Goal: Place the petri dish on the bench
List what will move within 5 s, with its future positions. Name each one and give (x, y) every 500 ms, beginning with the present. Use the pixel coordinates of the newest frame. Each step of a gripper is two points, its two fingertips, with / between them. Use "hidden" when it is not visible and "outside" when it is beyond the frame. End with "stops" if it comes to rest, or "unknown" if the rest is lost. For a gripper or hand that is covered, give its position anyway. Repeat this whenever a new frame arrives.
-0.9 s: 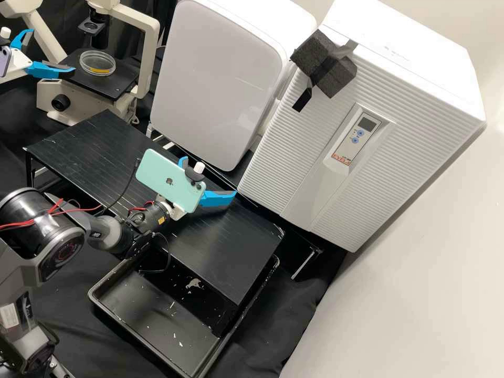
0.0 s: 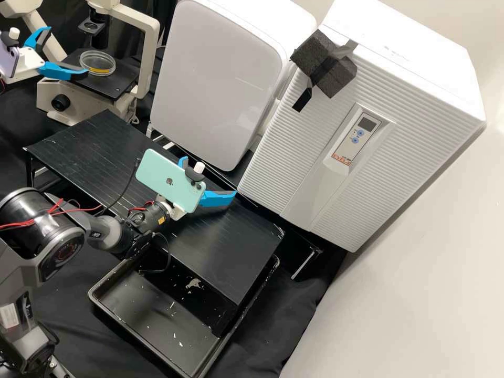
clear petri dish: (98, 63) (98, 63) (98, 63) (98, 63) (98, 63) (98, 63) (97, 61) (95, 58) (96, 58) (97, 58) (105, 75)
left gripper: (89, 72)/(52, 28) (99, 76)/(63, 38) (106, 79)/(74, 44) (109, 75)/(77, 43) (113, 74)/(80, 43) (113, 73)/(80, 42) (110, 69)/(81, 42) (106, 66)/(84, 43) (105, 64)/(89, 46) (105, 64)/(90, 47) (110, 82)/(96, 60)

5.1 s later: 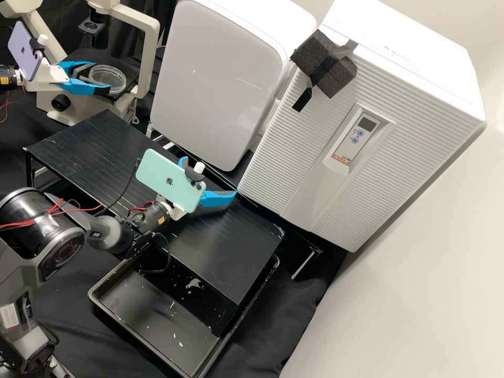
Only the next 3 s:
clear petri dish: (107, 80) (110, 89) (120, 126) (135, 166) (149, 181) (153, 182) (154, 182)
left gripper: (111, 87)/(97, 64) (112, 97)/(101, 73) (116, 135)/(115, 107) (126, 177)/(137, 146) (138, 190)/(152, 161) (141, 192)/(155, 162) (141, 193)/(156, 161)

